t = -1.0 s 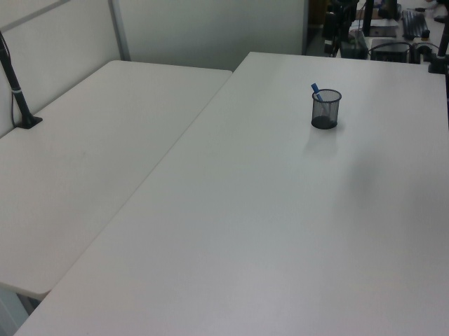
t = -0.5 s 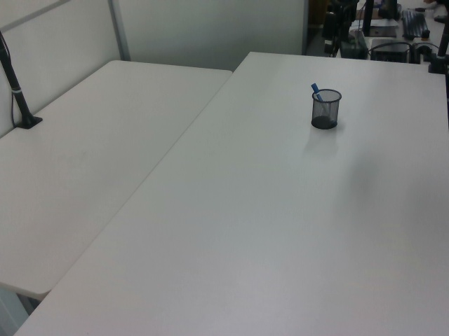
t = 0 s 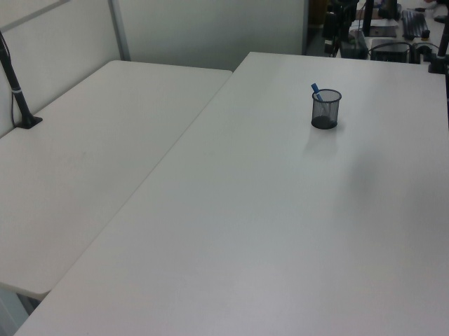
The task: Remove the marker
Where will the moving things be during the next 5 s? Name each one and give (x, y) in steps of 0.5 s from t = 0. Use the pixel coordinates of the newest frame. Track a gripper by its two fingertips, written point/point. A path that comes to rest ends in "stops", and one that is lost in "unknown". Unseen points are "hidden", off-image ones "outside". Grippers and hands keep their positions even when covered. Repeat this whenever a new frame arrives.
blue and white marker: (323, 103) (323, 103) (323, 103) (323, 103) (323, 103) (323, 103) (323, 103) (326, 95) (337, 64) (343, 67) (332, 118)
gripper: (341, 41)/(328, 52) (345, 37)/(338, 49) (337, 39)/(329, 53) (330, 62)/(320, 76) (323, 74)/(312, 87) (320, 83)/(311, 92) (314, 88)/(309, 93) (313, 81)/(310, 83) (325, 40)/(322, 42) (328, 44)/(325, 46) (312, 103)/(310, 106)

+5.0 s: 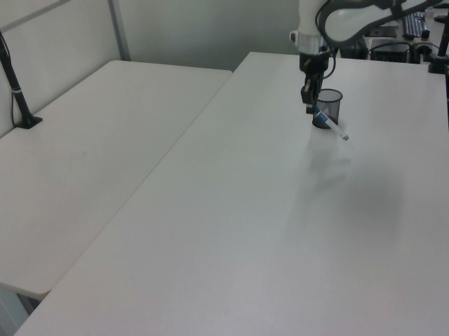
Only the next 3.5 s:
blue and white marker: (330, 123) (317, 138) (312, 148) stops
gripper: (312, 108)/(310, 111) (296, 127)/(295, 130) (292, 133)/(286, 142) (291, 120)/(280, 134) (313, 70)/(301, 83) (351, 36)/(339, 48) (350, 32)/(338, 43) (346, 31)/(337, 42)

